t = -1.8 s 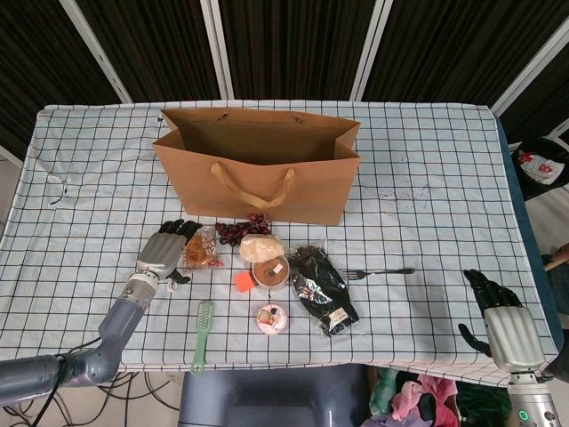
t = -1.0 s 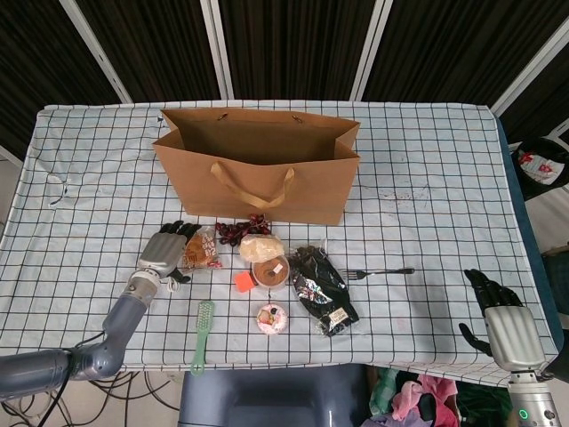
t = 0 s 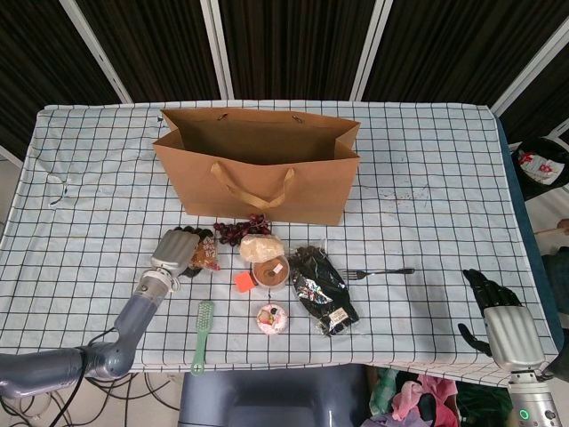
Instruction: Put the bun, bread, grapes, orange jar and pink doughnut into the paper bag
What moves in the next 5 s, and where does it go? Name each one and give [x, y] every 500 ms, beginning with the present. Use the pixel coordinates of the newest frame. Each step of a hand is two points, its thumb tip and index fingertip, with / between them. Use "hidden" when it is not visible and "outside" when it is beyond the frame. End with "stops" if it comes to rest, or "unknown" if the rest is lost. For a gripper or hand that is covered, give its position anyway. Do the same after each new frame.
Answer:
wrapped brown bun: [200, 250] [180, 248] [206, 193] [231, 146] [243, 134] hidden hidden hidden hidden hidden hidden
left robot hand: [197, 270]/[212, 235] [178, 269]/[190, 229] [205, 218]/[219, 167] [231, 174]/[245, 113] [236, 162]/[241, 91] [192, 175]/[182, 90] [129, 252]/[121, 184] [174, 282]/[179, 225] [229, 276]/[241, 225] [247, 267]/[260, 228] [248, 259]/[262, 228]
right robot hand: [460, 325]/[464, 271] [461, 325]/[465, 271] [462, 324]/[466, 270] [464, 323]/[469, 269] [470, 321]/[478, 268] [477, 319]/[487, 266] [472, 320]/[480, 266] [467, 322]/[473, 269] stops

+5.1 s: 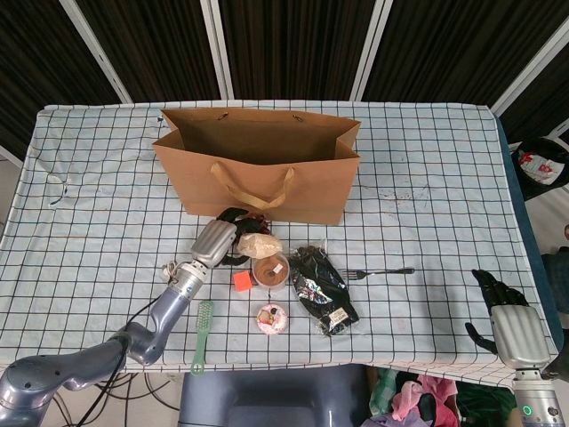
wrapped pale bread: [260, 246] [253, 238] [234, 249] [218, 263] [230, 148] [235, 130] hidden hidden hidden hidden hidden
left robot hand: [248, 257]/[261, 228] [246, 248]/[254, 220] [226, 261]/[236, 229] [203, 278]/[219, 245] [220, 168]/[224, 125] [225, 137]/[230, 95] [217, 148]/[213, 75] [127, 210]/[111, 146] [119, 277]/[121, 225] [197, 261]/[211, 214] [228, 253]/[240, 212]
right robot hand: [467, 324]/[472, 270] [467, 324]/[473, 270] [466, 324]/[472, 271] [468, 323]/[473, 270] [470, 322]/[476, 270] [474, 321]/[482, 268] stops

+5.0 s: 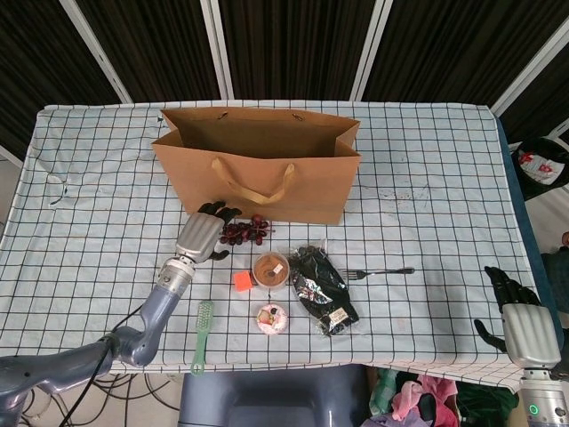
bunch of red grapes: [242, 230] [242, 230] [243, 231] [240, 231] [234, 231] [228, 233] [234, 227] [252, 172] [240, 135] [233, 112] hidden
left robot hand: [228, 253]/[240, 212] [239, 253]/[250, 218] [244, 248]/[254, 221] [242, 243]/[252, 223] [237, 241]/[246, 223] [233, 242]/[241, 225] [240, 241]/[250, 220] [258, 193]/[268, 165] [247, 155]/[255, 124] [244, 138]/[248, 90] [212, 164]/[214, 93]
right robot hand: [476, 320]/[485, 268] [478, 320]/[489, 267] [480, 319]/[491, 266] [480, 319]/[491, 266] [479, 320]/[490, 267] [477, 321]/[487, 268] [477, 321]/[488, 268] [482, 320]/[493, 268] [486, 319]/[499, 267] stops

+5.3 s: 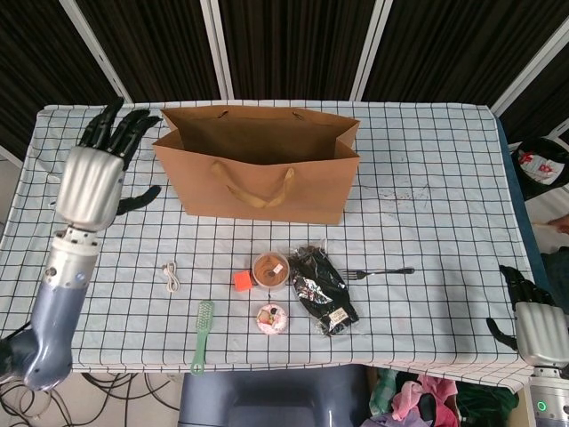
orange jar: [270, 270] [270, 270] [270, 270] [270, 270] [270, 270] [270, 270] [268, 268] [265, 263] [319, 232] [371, 178] [338, 133]
left robot hand: [159, 188]/[160, 118] [78, 270]/[72, 209] [50, 290]/[37, 230] [48, 291]/[34, 231] [48, 290]/[34, 230] [46, 288]/[30, 228] [44, 287]/[27, 227] [44, 287]/[27, 227] [48, 289]/[32, 228] [53, 290]/[40, 230] [54, 289]/[39, 229]
right robot hand: [488, 319]/[500, 266] [456, 319]/[460, 265] [391, 313]/[377, 258] [330, 305]/[306, 252] [297, 300]/[270, 250] [281, 296]/[254, 249] [271, 290]/[249, 249] [262, 284]/[246, 250] [306, 253]/[302, 213] [360, 202]/[358, 153] [328, 157]/[325, 104]

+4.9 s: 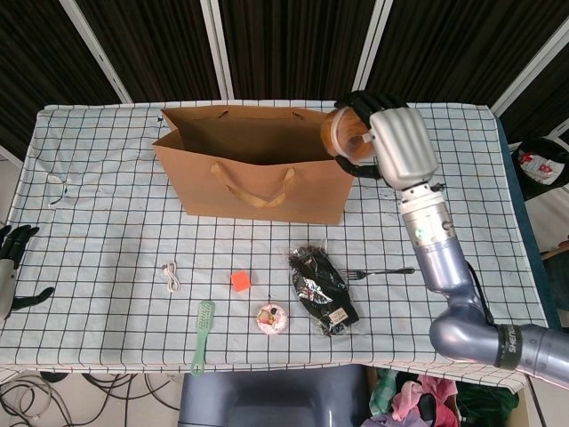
orange jar: [349, 133] [297, 129] [282, 155] hidden hidden hidden hidden hidden hidden hidden hidden
pink doughnut: [272, 318] [272, 318] [272, 318] [272, 318] [272, 318] [272, 318] [272, 318] [272, 318] [271, 317] [275, 305] [314, 250]
right robot hand: [337, 157]/[336, 104] [291, 156]/[280, 102] [284, 164]/[277, 96] [320, 175]/[316, 98] [360, 270]/[343, 205] [319, 338]/[289, 283] [292, 350]/[257, 306] [282, 341]/[250, 299] [277, 333]/[251, 299] [280, 322]/[261, 291] [313, 271]/[302, 232]

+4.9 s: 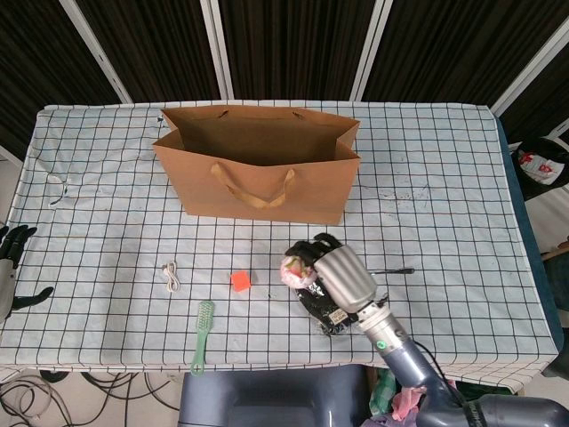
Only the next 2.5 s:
pink doughnut: [299, 270] [373, 170] [340, 133] [288, 133] hidden hidden
left robot hand: [52, 288]/[36, 229] [54, 290]/[37, 230] [51, 287]/[34, 227] [48, 285]/[30, 225] [45, 283]/[23, 223] [43, 284]/[20, 224]
right robot hand: [300, 290]/[286, 254] [365, 193]/[367, 145] [335, 157]/[332, 106] [292, 158]/[281, 104] [325, 168]/[325, 96] [406, 185]/[419, 112]

